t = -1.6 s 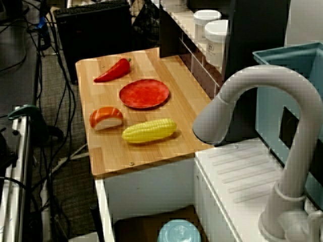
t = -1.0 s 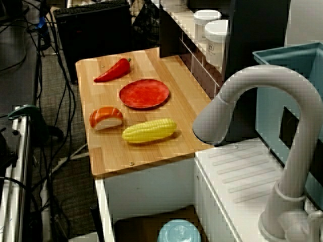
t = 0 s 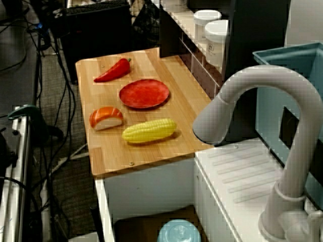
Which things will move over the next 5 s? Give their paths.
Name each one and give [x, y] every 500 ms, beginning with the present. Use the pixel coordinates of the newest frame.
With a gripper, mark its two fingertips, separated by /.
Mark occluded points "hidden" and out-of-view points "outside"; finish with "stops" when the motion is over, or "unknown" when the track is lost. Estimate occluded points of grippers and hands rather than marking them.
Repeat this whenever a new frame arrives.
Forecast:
black robot gripper: [63, 35]/[54, 29] [89, 41]/[80, 33] [107, 37]/[97, 30] [111, 20]/[100, 13] [112, 14]/[101, 8] [112, 12]/[101, 6] [110, 17]/[98, 11] [114, 29]/[101, 23] [122, 41]/[108, 35] [122, 57]/[107, 50] [123, 64]/[108, 57]

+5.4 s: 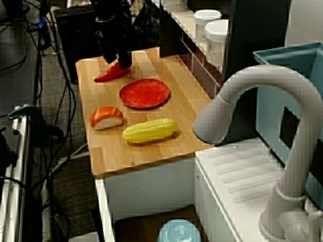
red chili pepper: [114, 71] [114, 71] [114, 71] [114, 71] [113, 67] [110, 57] [110, 45] [112, 41] [113, 38] [108, 30] [108, 27]
black robot gripper: [126, 68]/[110, 62] [127, 68]/[111, 62] [127, 71]/[111, 65] [127, 75]/[112, 68] [125, 72]/[113, 64] [123, 62]/[112, 54] [122, 49]/[112, 41] [121, 47]/[113, 37] [120, 44]/[114, 34] [114, 36]/[109, 25] [112, 32]/[110, 22]

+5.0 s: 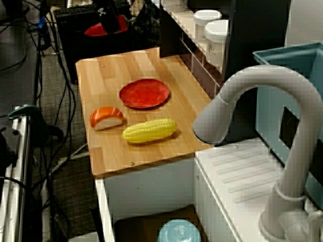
red chili pepper: [108, 27] [112, 33] [116, 37] [117, 45] [124, 57] [138, 72] [152, 88] [161, 100] [172, 113] stops
black robot gripper: [112, 32]/[110, 22] [113, 39]/[114, 28] [115, 44]/[118, 32] [116, 53]/[120, 40] [123, 66]/[127, 52] [136, 82]/[141, 67] [150, 99]/[155, 82] [158, 111]/[166, 94] [168, 119]/[176, 103] [163, 114]/[171, 98] [147, 87]/[155, 73]

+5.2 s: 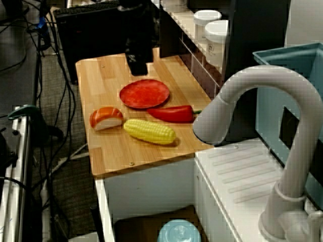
salmon sushi piece: [106, 118] [106, 118] [106, 118] [106, 118] [106, 118] [106, 118] [106, 114] [107, 93] [114, 65] [125, 61] [144, 68]
black robot gripper: [139, 75]/[147, 62] [112, 79]/[118, 64] [97, 89]/[100, 73] [94, 104]/[96, 86] [97, 120]/[99, 100] [101, 130]/[102, 110] [103, 127]/[102, 107] [105, 105]/[103, 87] [113, 76]/[110, 59] [123, 73]/[119, 57] [142, 79]/[140, 63]

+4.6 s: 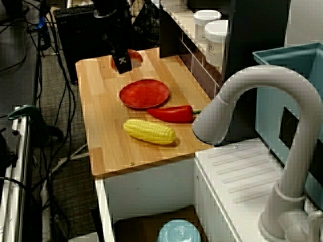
salmon sushi piece: [127, 60] [145, 69] [149, 77] [146, 80] [144, 84] [142, 87] [139, 90] stops
black robot gripper: [125, 72]/[121, 56] [143, 81]/[141, 64] [148, 88]/[144, 72] [145, 89]/[142, 73] [144, 84]/[140, 69] [142, 79]/[137, 64] [141, 74]/[135, 59] [139, 70]/[132, 58] [138, 69]/[131, 59] [137, 75]/[130, 64] [136, 76]/[130, 64]

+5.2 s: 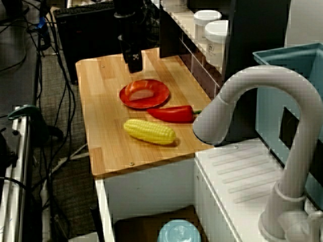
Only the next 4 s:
yellow corn cob: [150, 132] [150, 132] [150, 132] [150, 132] [150, 132] [150, 132] [150, 132] [149, 128] [143, 103]
black robot gripper: [136, 72]/[130, 60] [126, 86]/[125, 71] [126, 90]/[131, 75] [129, 103]/[140, 87] [131, 113]/[143, 96] [135, 126]/[145, 108] [136, 145]/[146, 122] [136, 141]/[144, 119] [132, 115]/[138, 95]

